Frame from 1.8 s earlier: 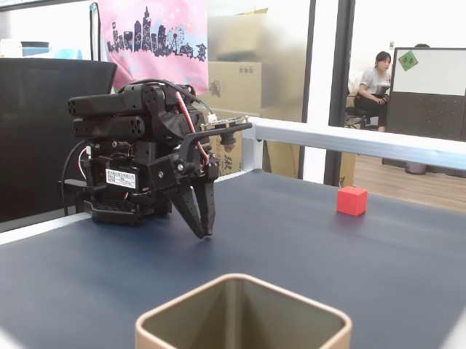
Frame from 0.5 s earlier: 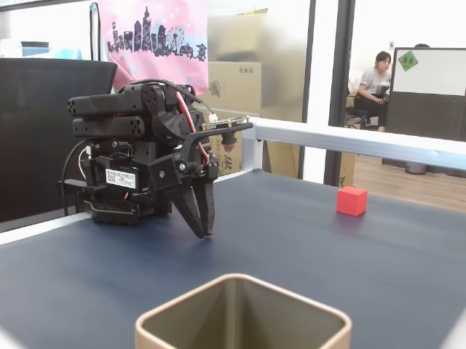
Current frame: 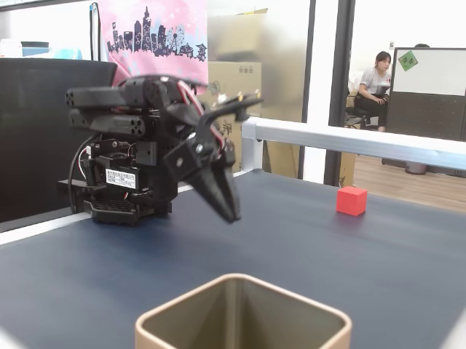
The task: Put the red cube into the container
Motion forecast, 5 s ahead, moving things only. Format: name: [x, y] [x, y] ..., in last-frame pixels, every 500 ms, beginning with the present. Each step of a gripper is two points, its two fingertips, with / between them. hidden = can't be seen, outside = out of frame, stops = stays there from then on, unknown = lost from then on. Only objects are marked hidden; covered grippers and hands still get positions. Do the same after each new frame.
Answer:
red cube: [352, 201] [352, 201] [352, 201] [352, 201] [352, 201] [352, 201] [352, 201] [352, 201] [352, 201] [352, 185] [349, 158]
black robot gripper: [231, 222]/[237, 219] [269, 165]/[274, 162] [296, 173]/[306, 164] [324, 180]/[338, 166] [340, 190]/[357, 172] [341, 201]/[360, 183] [344, 203]/[364, 185] [347, 203]/[362, 189] [348, 203]/[360, 194] [348, 187]/[359, 178] [343, 158]/[357, 148]

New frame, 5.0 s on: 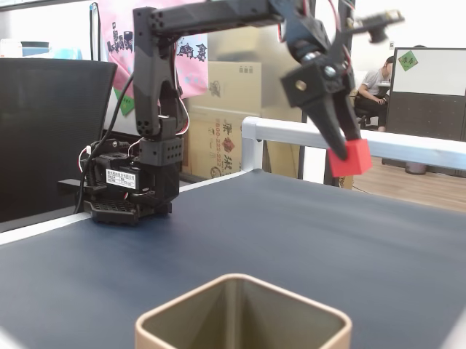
red cube: [349, 158] [320, 148] [276, 161] [254, 221] [237, 263] [229, 280] hidden hidden hidden hidden hidden
black robot gripper: [343, 158]/[357, 148] [301, 145]/[335, 133] [245, 156]/[304, 151] [217, 218]/[290, 213] [197, 260]/[277, 256] [189, 275]/[277, 269] [193, 269]/[295, 259] [197, 254]/[280, 245] [223, 212]/[249, 211] [306, 147]/[319, 145] [261, 201]/[270, 198]

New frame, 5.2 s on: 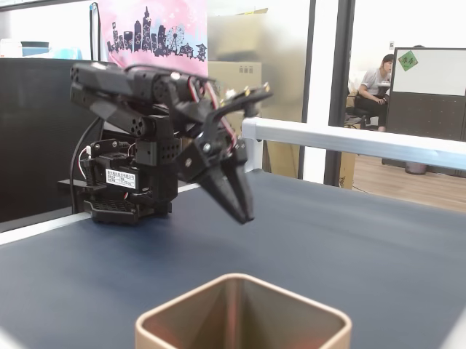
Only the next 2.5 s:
black robot gripper: [243, 222]/[250, 220] [219, 234]/[226, 231] [204, 237]/[212, 233] stops

